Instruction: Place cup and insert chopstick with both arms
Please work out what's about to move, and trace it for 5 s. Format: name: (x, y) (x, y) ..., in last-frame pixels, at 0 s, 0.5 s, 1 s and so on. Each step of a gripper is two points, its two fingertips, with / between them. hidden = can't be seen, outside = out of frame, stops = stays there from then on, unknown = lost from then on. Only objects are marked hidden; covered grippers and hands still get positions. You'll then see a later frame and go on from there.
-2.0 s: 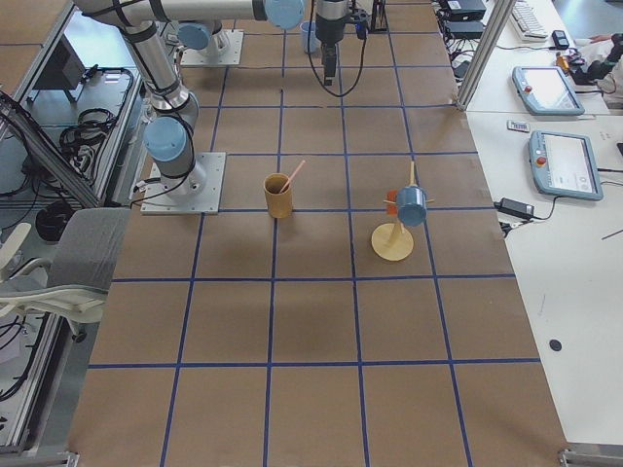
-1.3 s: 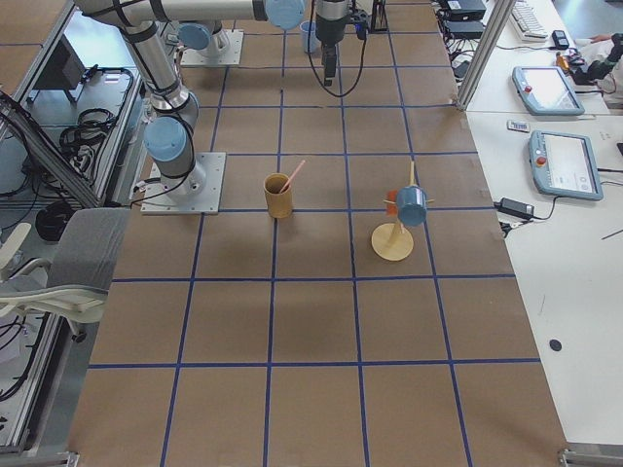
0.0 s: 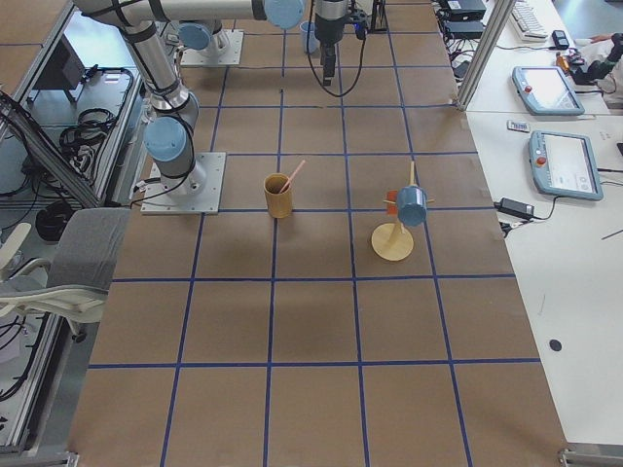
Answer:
robot's right gripper: (325, 66)/(327, 85) (324, 67)/(326, 86) (324, 68)/(326, 87) (325, 72)/(327, 91) (320, 97)/(328, 117) (321, 124)/(333, 145) (316, 142)/(330, 164) (307, 156)/(321, 175) (305, 162)/(316, 178) (310, 164)/(314, 171) (309, 163)/(315, 172)

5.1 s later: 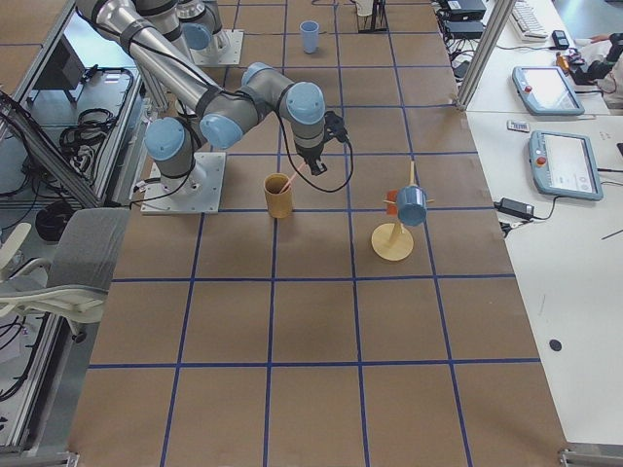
pink chopstick: (289, 181) (289, 181) (289, 181) (290, 181) (291, 180) (294, 177) (298, 173) (303, 167) (314, 153) (324, 139) (331, 124)
robot's left gripper: outside outside outside outside outside outside (309, 13)/(306, 26) (313, 20)/(311, 33) (310, 29)/(308, 38) (310, 33)/(310, 34) (316, 31)/(316, 32)
robot's right gripper: (309, 163)/(315, 172) (302, 163)/(309, 175) (300, 166)/(306, 175) (301, 166)/(306, 173) (303, 168)/(305, 171) (309, 163)/(310, 166) (317, 155)/(319, 157) (321, 146)/(322, 149) (324, 133)/(325, 135) (336, 125)/(337, 127) (351, 100)/(352, 103)

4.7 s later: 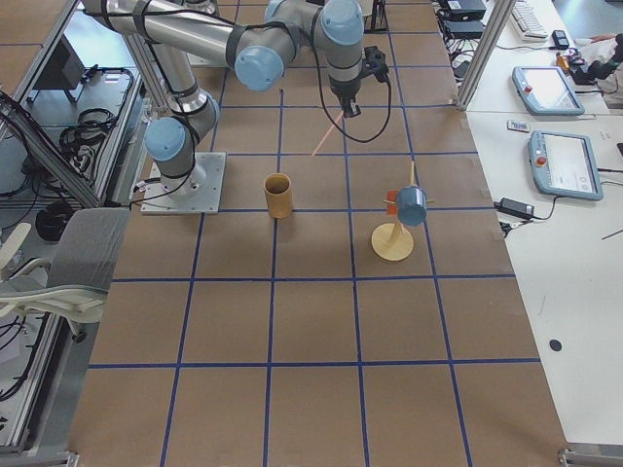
pink chopstick: (328, 133) (333, 117) (336, 109) (339, 103) (338, 105) (338, 105) (338, 104) (340, 93) (345, 73) (350, 53) (352, 54)
light blue cup: hidden (320, 32) (330, 43) (340, 55) (355, 90) (358, 96) stops
robot's left gripper: (312, 32)/(312, 33) (320, 29)/(320, 30) (332, 38)/(332, 39) (346, 60)/(346, 60) (357, 81)/(358, 82) (359, 91)/(359, 92) (357, 85)/(362, 95) (357, 61)/(362, 73) (340, 20)/(342, 32) outside/(316, 8) outside
robot's right gripper: (345, 116)/(347, 119) (352, 92)/(353, 95) (356, 82)/(357, 84) (355, 83)/(357, 85) (355, 83)/(356, 86) (355, 84)/(356, 86) (354, 83)/(356, 86) (356, 80)/(357, 82) (362, 53)/(363, 55) (360, 26)/(361, 28) (362, 30)/(364, 32)

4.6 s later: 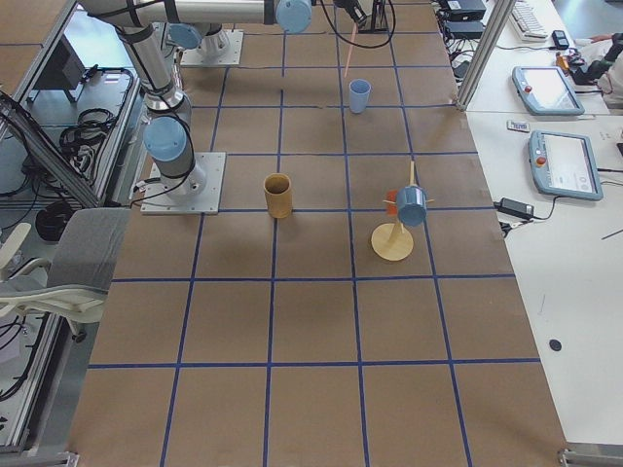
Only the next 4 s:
pink chopstick: (350, 50) (352, 54) (354, 59) (355, 71) (357, 87) (358, 92) stops
robot's left gripper: outside/(313, 7) outside outside outside outside stops
robot's right gripper: (361, 25)/(362, 27) (362, 31)/(363, 33) (364, 37)/(366, 38) (366, 41)/(367, 42) (364, 46)/(367, 50) (364, 34)/(373, 51) (354, 44)/(361, 64) (330, 67)/(334, 88) (322, 69)/(325, 89)

